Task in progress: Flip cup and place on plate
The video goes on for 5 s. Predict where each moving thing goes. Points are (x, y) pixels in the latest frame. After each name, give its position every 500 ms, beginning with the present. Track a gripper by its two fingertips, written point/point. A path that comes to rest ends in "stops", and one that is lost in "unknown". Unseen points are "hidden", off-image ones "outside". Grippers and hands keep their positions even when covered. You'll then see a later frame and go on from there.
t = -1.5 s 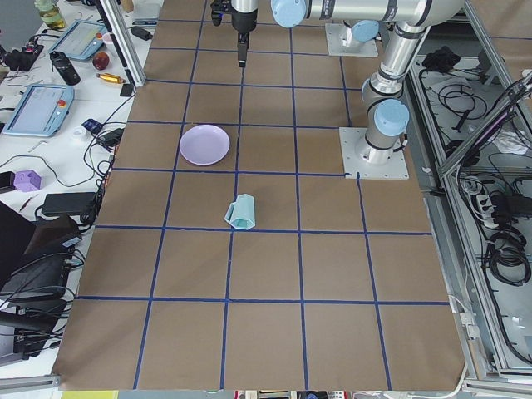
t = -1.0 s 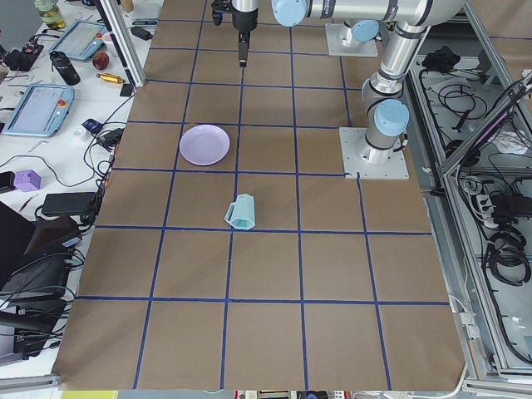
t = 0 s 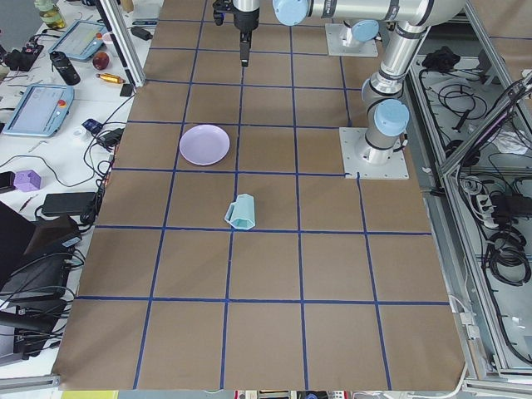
robot's left gripper: (244, 67)/(246, 49) (247, 67)/(248, 50) (248, 74)/(249, 57) (249, 104)/(251, 84) (249, 151)/(255, 127) (244, 191)/(251, 164) (242, 219)/(246, 192) (244, 227)/(245, 201) (246, 220)/(246, 197) (245, 220)/(245, 199) (245, 215)/(246, 197)

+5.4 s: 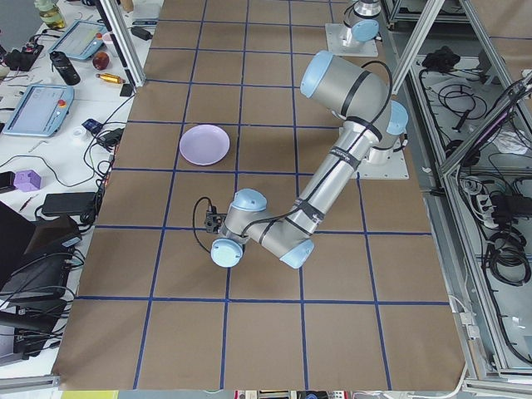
light blue faceted cup: hidden hidden (231, 185) (228, 173) (222, 150) (216, 128) (211, 131) (205, 133) (203, 136) stops
robot's left gripper: (246, 207)/(246, 196) (245, 201)/(245, 198) (241, 186)/(241, 184) (240, 159)/(240, 158) (235, 129)/(235, 127) (224, 117)/(225, 116) (215, 117)/(215, 116) (212, 125)/(213, 124) (213, 129)/(214, 128) (213, 133)/(215, 130) (208, 131)/(218, 119)

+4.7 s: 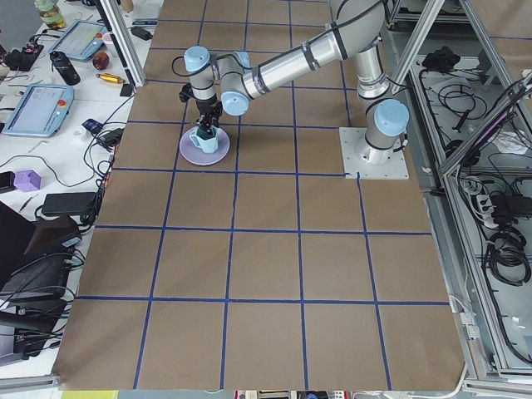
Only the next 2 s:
robot's left gripper: (211, 134)/(216, 129) (209, 125)/(222, 111) (222, 92)/(232, 77) (240, 63)/(247, 46) (250, 54)/(255, 37)

